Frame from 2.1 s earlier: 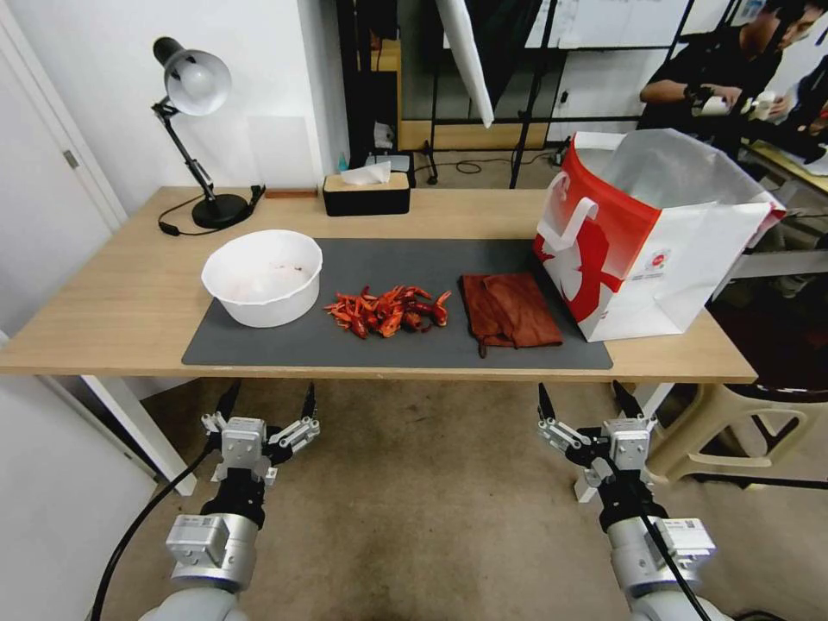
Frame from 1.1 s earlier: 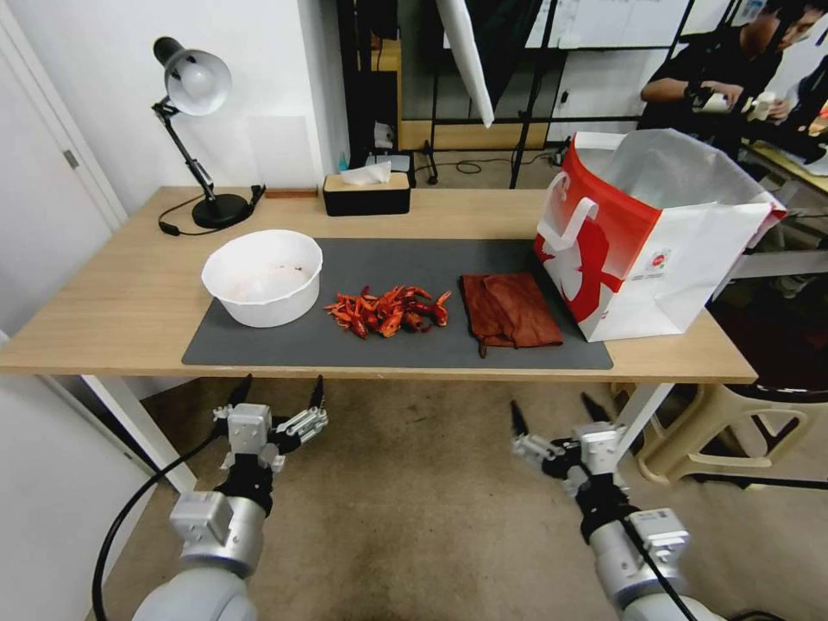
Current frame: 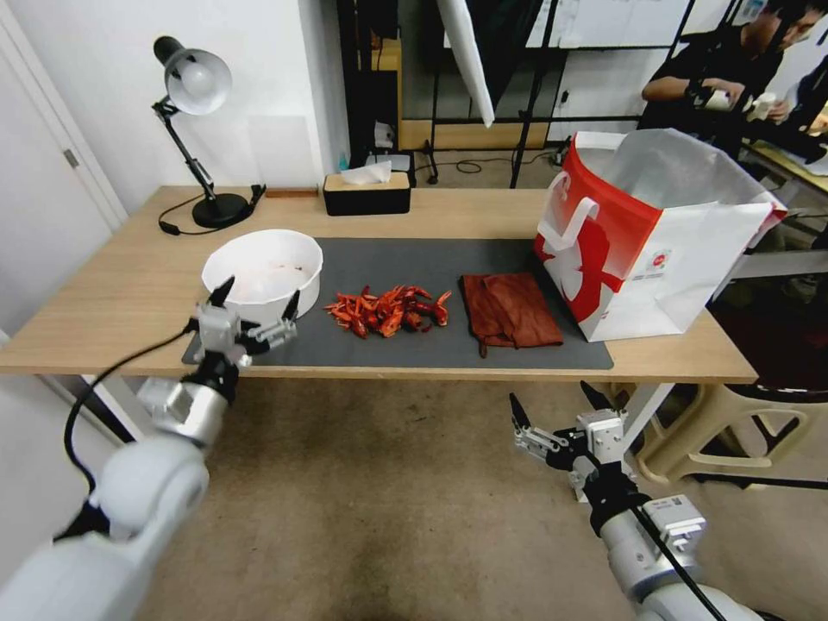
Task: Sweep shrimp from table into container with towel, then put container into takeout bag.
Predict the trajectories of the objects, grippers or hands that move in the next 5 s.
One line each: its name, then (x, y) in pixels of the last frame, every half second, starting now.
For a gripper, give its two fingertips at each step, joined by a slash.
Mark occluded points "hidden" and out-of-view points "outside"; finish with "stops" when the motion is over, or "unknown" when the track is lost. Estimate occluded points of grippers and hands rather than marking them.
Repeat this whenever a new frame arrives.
white plastic bowl: (263, 278) (263, 278) (263, 278) (263, 278) (263, 277) (265, 274) (262, 271) (260, 280) (307, 347) (343, 450) (336, 460)
robot's left gripper: (234, 280)/(296, 293) (250, 233)/(295, 269) (247, 256)/(266, 309) (251, 279)/(248, 333) (262, 275)/(246, 326) (260, 291)/(247, 315) (252, 310)/(252, 311) (233, 327)/(232, 327) (265, 386)/(265, 386) (285, 486)/(285, 486) (283, 499)/(283, 499)
robot's right gripper: (582, 384)/(514, 395) (569, 388)/(502, 403) (556, 390)/(492, 408) (559, 393)/(495, 410) (562, 397)/(497, 415) (563, 399)/(498, 416) (562, 399)/(498, 416) (559, 399)/(495, 417) (565, 404)/(500, 420) (576, 404)/(508, 419) (577, 402)/(508, 416)

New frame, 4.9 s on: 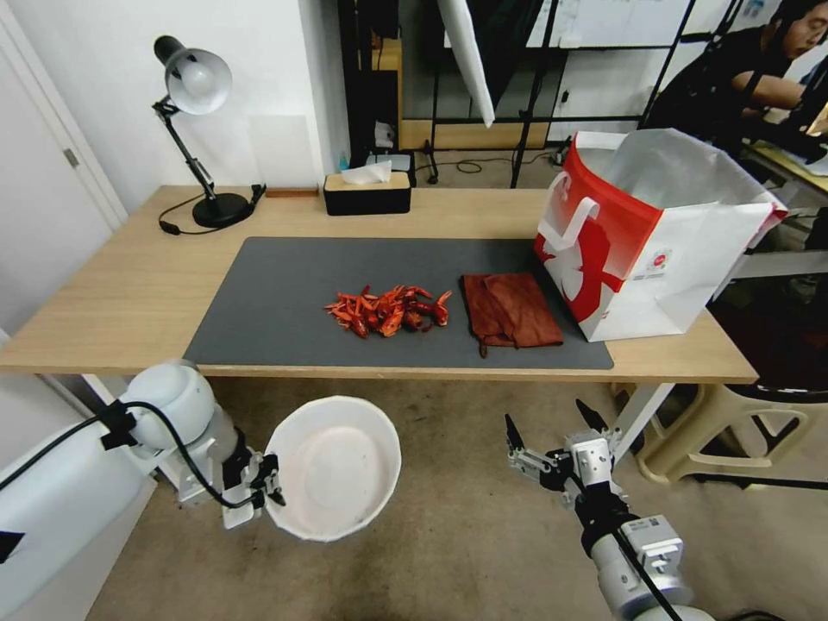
white plastic bowl: (333, 468) (352, 428) (355, 420) (355, 417) (353, 418) (353, 420) (354, 420) (355, 419) (360, 417) (362, 414) (365, 410)
reddish-brown towel: (510, 310) (510, 310) (510, 310) (510, 310) (510, 310) (510, 310) (507, 310) (501, 308) (495, 307) (480, 271) (457, 278)
robot's left gripper: (279, 503)/(279, 503) (309, 457)/(309, 458) (309, 446)/(308, 447) (315, 443)/(315, 443) (312, 445)/(311, 446) (310, 449)/(310, 449) (312, 450)/(312, 450) (315, 449)/(314, 449) (318, 446)/(318, 446) (321, 445)/(321, 445) (328, 439)/(328, 439)
robot's right gripper: (577, 402)/(509, 417) (576, 388)/(508, 401) (558, 334)/(499, 347) (544, 301)/(491, 311) (548, 302)/(496, 302) (543, 306)/(492, 304) (539, 313)/(489, 310) (526, 315)/(501, 312) (507, 307)/(505, 307) (492, 260)/(489, 260) (463, 285)/(461, 286)

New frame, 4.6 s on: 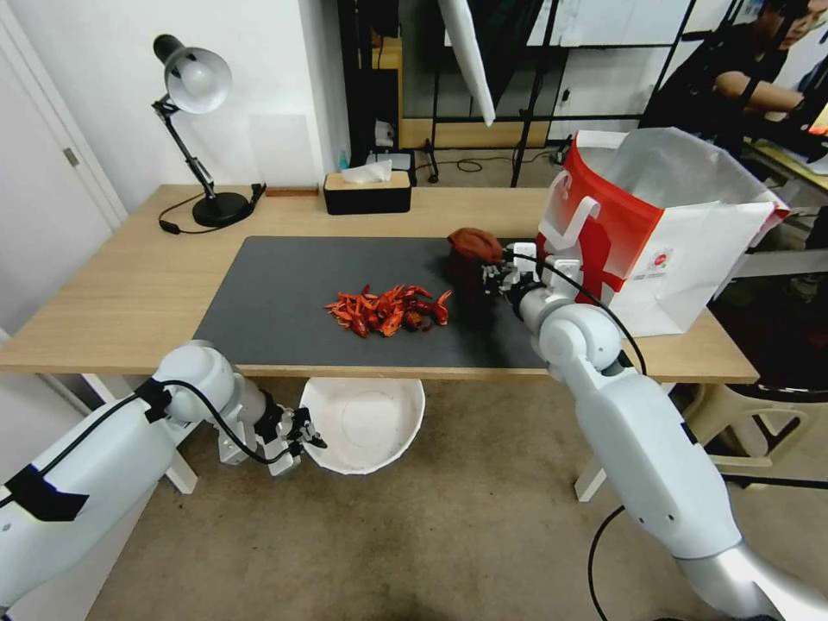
pile of red shrimp: (387, 310) (379, 313) (372, 315) (363, 322) (358, 329) (353, 335) (352, 343) (351, 351) (348, 362) (345, 373) (344, 376)
reddish-brown towel: (477, 264) (452, 281) (426, 298) (410, 311) (403, 320) (395, 329) (391, 336) (387, 343) (384, 349) (380, 354) (391, 318)
robot's left gripper: (323, 445)/(322, 445) (328, 437)/(328, 437) (328, 432)/(328, 432) (319, 439)/(319, 440) (321, 429)/(320, 429) (322, 425)/(322, 425) (323, 425)/(323, 425) (321, 425)/(320, 426) stops
robot's right gripper: (485, 261)/(483, 261) (457, 289)/(455, 289) (429, 308)/(427, 309) (416, 323)/(414, 323) (410, 331)/(408, 331) (405, 347)/(403, 347) (402, 362)/(399, 362) (401, 372)/(398, 373) (401, 376)/(399, 376) (400, 382)/(398, 382) (406, 359)/(404, 360)

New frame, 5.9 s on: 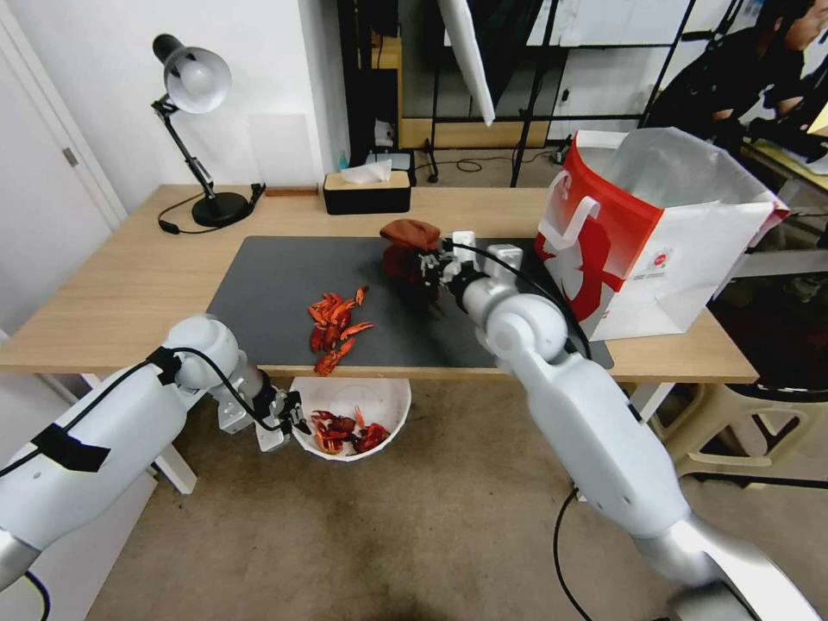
white plastic bowl: (349, 405) (344, 402) (342, 401) (338, 400) (334, 398) (330, 398) (327, 399) stops
pile of red shrimp: (342, 382) (340, 380) (338, 380) (335, 381) (332, 382) (329, 385) (326, 388) (325, 393) (323, 398) (322, 405) (321, 414)
reddish-brown towel: (410, 254) (391, 267) (371, 276) (361, 290) (351, 303) (348, 312) (345, 321) (344, 328) (341, 335) (338, 344) (336, 354)
robot's left gripper: (306, 431)/(306, 431) (301, 427)/(301, 427) (297, 425)/(297, 426) (292, 423)/(292, 423) (292, 421)/(291, 421) (291, 420)/(290, 420) (284, 427)/(284, 427) (285, 430)/(285, 430) (282, 427)/(282, 427) stops
robot's right gripper: (420, 249)/(418, 249) (394, 262)/(392, 262) (372, 277)/(370, 278) (365, 296)/(363, 296) (360, 315)/(358, 316) (359, 325)/(357, 326) (356, 334)/(354, 335) (355, 340)/(353, 342) (353, 347)/(351, 348) (351, 357)/(349, 359) (349, 368)/(347, 369)

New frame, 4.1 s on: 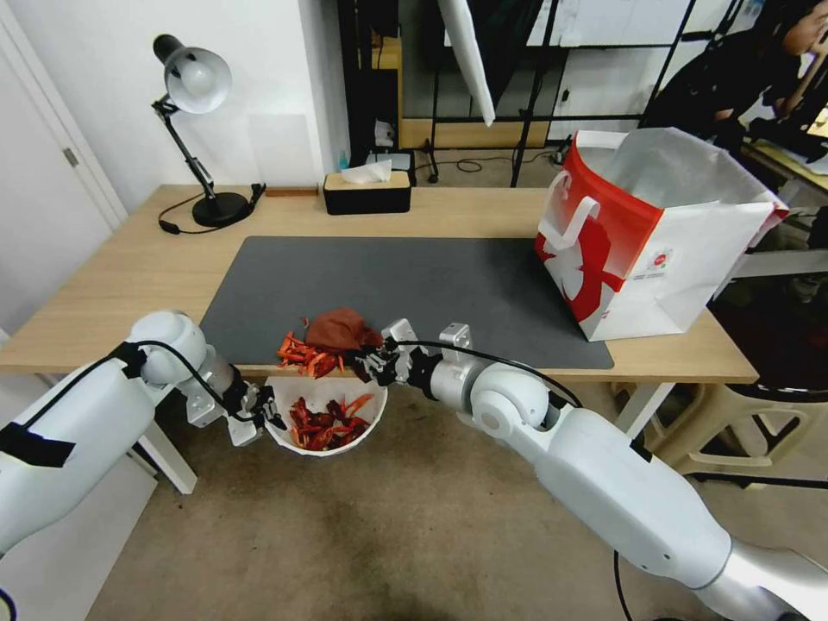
white plastic bowl: (325, 400) (323, 400) (321, 400) (320, 400) (316, 402) (310, 405) (306, 401) (302, 397) stops
pile of red shrimp: (322, 398) (321, 407) (321, 414) (320, 415) (317, 417) (312, 419) (307, 416) (304, 416) (302, 419) stops
reddish-brown towel: (340, 336) (338, 346) (335, 357) (331, 368) (329, 341) (331, 288) (322, 297) (305, 329) (299, 351) (296, 364) (298, 350)
robot's left gripper: (282, 426)/(282, 426) (281, 427)/(281, 427) (279, 427)/(278, 427) (278, 427)/(278, 427) (275, 428)/(275, 428) (268, 435)/(268, 435) (264, 431)/(264, 431) (258, 427)/(258, 428) stops
robot's right gripper: (353, 348)/(351, 350) (350, 359)/(348, 361) (349, 370)/(347, 372) (347, 382)/(345, 383) (336, 346)/(334, 347) (352, 272)/(350, 273) (326, 307)/(324, 308) (313, 337)/(312, 338) (311, 369)/(309, 371) (306, 383)/(304, 384) (304, 382)/(302, 384)

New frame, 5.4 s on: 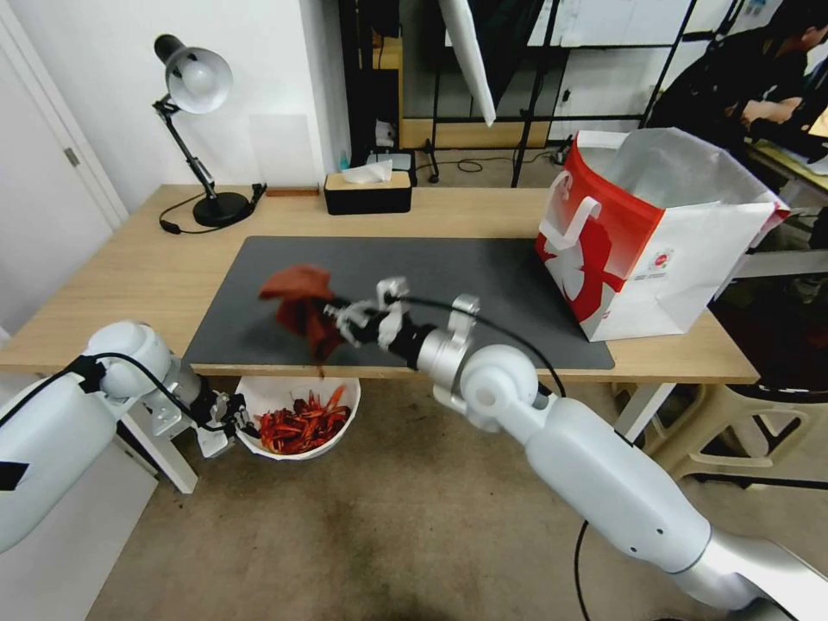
white plastic bowl: (298, 404) (298, 408) (299, 411) (301, 414) (303, 421) (309, 437) (341, 448) (364, 409) (365, 313) (400, 239) (455, 180)
pile of red shrimp: (301, 426) (301, 430) (301, 433) (303, 435) (305, 443) (312, 463) (347, 475) (375, 439) (373, 343) (404, 271) (456, 214)
reddish-brown towel: (305, 305) (440, 265) (486, 291) (488, 300) stops
robot's left gripper: (256, 435)/(255, 435) (256, 439)/(256, 439) (256, 441)/(256, 442) (258, 444)/(258, 444) (261, 450)/(261, 450) (260, 472)/(260, 472) (286, 486)/(285, 486) (318, 451)/(318, 451) (324, 352)/(324, 352) (360, 274)/(360, 274) (411, 241)/(410, 241)
robot's right gripper: (318, 301)/(316, 302) (449, 259)/(446, 259) (500, 277)/(485, 276) (528, 285)/(484, 280) (569, 305)/(513, 307) (572, 372)/(514, 379) (569, 409)/(511, 415) (572, 420)/(513, 425) (569, 415)/(510, 419) (574, 420)/(514, 421) (577, 419)/(517, 418)

